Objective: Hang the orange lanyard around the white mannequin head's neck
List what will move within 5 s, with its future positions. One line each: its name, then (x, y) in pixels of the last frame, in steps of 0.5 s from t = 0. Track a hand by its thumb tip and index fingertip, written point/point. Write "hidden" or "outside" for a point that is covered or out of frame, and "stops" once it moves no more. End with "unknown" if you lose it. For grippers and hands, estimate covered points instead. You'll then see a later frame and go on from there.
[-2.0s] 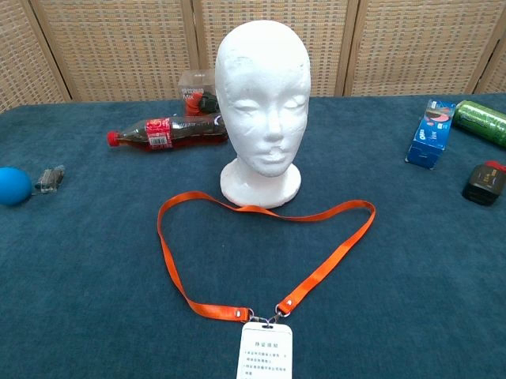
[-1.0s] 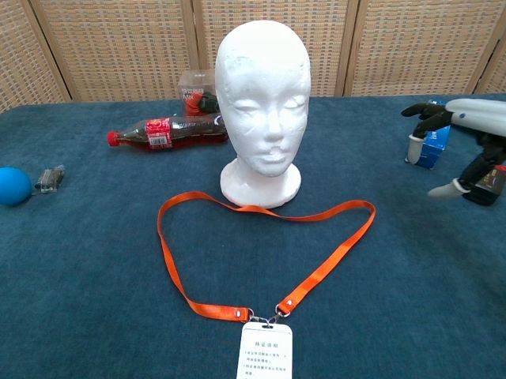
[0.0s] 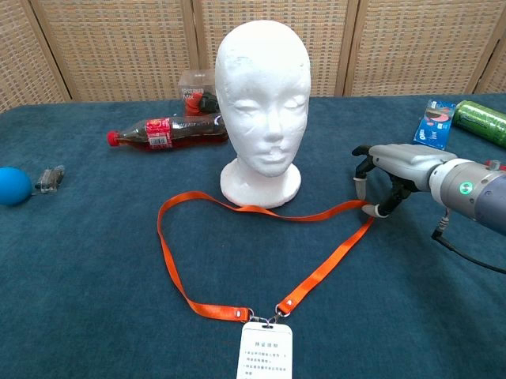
orange lanyard with white badge: (264, 284) (264, 284) (265, 284) (266, 283) (266, 283) (266, 283) (266, 282) (266, 281) (265, 277) (261, 257) (259, 207)
left robot hand: outside outside outside outside (148, 185)/(166, 159) (173, 193)/(186, 182) (189, 203)/(198, 192) (190, 198)/(194, 192) (181, 185)/(184, 183) (154, 147)/(160, 144) (141, 86)/(148, 82)
right robot hand: (364, 208)/(361, 199) (360, 207)/(359, 201) (360, 202)/(360, 198) (362, 195)/(361, 192) (360, 192)/(360, 189) (360, 192)/(359, 189) (364, 190)/(363, 187) (368, 187)/(367, 184) (372, 178)/(371, 174) (371, 142)/(370, 137) (366, 74)/(365, 68)

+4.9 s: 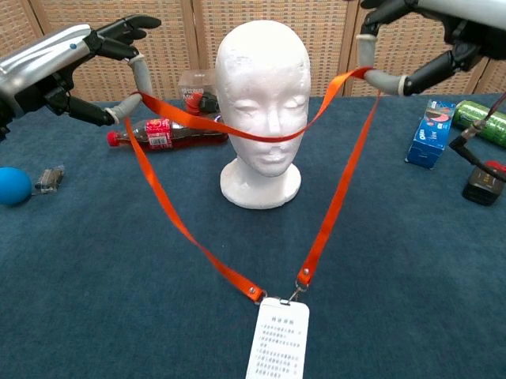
orange lanyard with white badge: (257, 220) (267, 153) (283, 116) (280, 114) (285, 167) (287, 182) stops
left robot hand: (140, 97)/(147, 94) (147, 39)/(152, 36) (157, 13)/(162, 9) (163, 32)/(171, 24) (161, 44)/(175, 5) (75, 63)/(85, 0) outside outside outside outside outside
right robot hand: (366, 74)/(365, 68) outside outside outside (377, 4)/(368, 0) (458, 4)/(457, 0) (492, 54)/(504, 26) (462, 138)/(460, 103) (406, 195)/(374, 187) (384, 205)/(358, 201) (380, 214)/(355, 210)

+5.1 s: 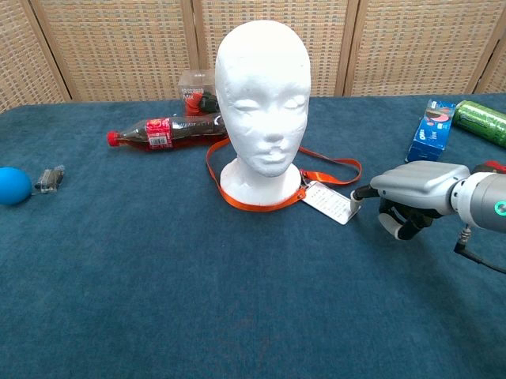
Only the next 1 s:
orange lanyard with white badge: (287, 186) (293, 198) (299, 209)
right robot hand: (379, 216)/(354, 212) (379, 241)/(353, 242) (395, 276)/(364, 280)

